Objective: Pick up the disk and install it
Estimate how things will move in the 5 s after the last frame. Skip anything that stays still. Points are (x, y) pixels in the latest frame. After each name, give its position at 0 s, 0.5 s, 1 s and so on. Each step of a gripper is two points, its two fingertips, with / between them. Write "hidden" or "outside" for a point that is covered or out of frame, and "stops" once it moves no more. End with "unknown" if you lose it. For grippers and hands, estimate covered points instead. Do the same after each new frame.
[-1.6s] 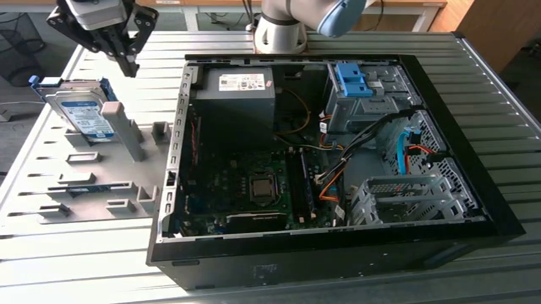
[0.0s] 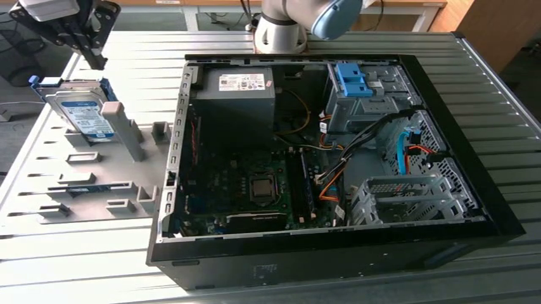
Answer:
gripper: (106, 69)/(106, 69) (98, 69)/(97, 69) (83, 69)/(83, 69) (69, 69)/(69, 69) (64, 69)/(63, 69) (53, 69)/(53, 69) (47, 68)/(46, 68) stops

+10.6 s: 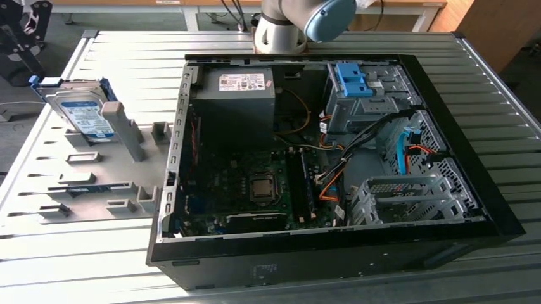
gripper: (42, 72)/(42, 72) (43, 73)/(42, 73) (47, 74)/(46, 75) (47, 76)/(47, 76) (48, 77)/(48, 77) stops

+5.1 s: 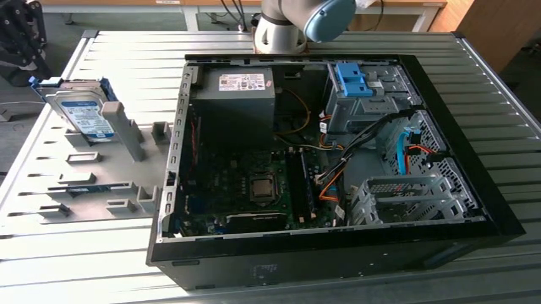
gripper: (50, 79)/(50, 80) (54, 75)/(47, 84) (55, 73)/(44, 89) (57, 75)/(47, 91) (58, 78)/(48, 93) (60, 81)/(50, 96) (62, 84)/(53, 100) (63, 86)/(54, 101) (64, 86)/(54, 102) (64, 89)/(55, 104) (65, 91)/(56, 106)

